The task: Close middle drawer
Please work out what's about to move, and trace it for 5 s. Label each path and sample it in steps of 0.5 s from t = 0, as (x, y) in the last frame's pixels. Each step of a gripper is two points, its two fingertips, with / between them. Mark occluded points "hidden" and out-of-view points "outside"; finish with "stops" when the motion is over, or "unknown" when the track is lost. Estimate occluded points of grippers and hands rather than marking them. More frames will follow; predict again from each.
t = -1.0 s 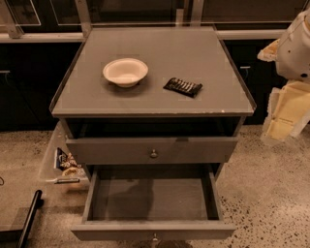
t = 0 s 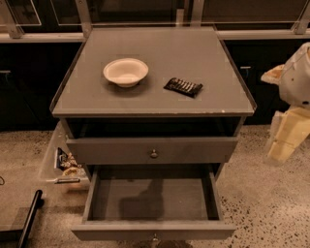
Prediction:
robot gripper: (262, 79)/(269, 161) (251, 115)/(256, 187) (240, 159)/(242, 203) (236, 177)/(238, 193) (236, 184)/(236, 195) (222, 198)/(222, 203) (212, 208)/(213, 211) (209, 211)/(209, 214) (200, 220)/(201, 223) (192, 228)/(193, 232) (186, 235)/(186, 239)

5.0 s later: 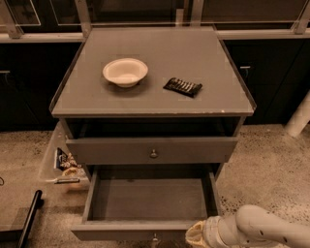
gray middle drawer: (154, 202) (154, 201) (154, 201) (154, 199) (154, 193) (154, 183) (154, 178) (154, 174) (154, 171) stops
robot gripper: (186, 235)/(186, 239) (183, 236)/(184, 240) (183, 236)/(184, 240) (184, 232)/(186, 242) (187, 218)/(190, 246) (187, 207)/(187, 233) (188, 198)/(187, 218) (189, 191)/(189, 203) (191, 184)/(191, 188) (192, 180)/(192, 195) (196, 165)/(197, 213)

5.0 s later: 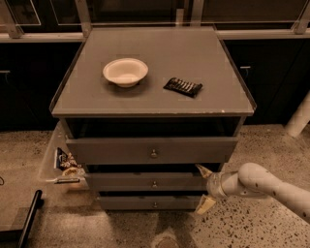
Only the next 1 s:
robot gripper: (196, 165)/(197, 213) (197, 169)/(199, 221) (199, 173)/(202, 228)

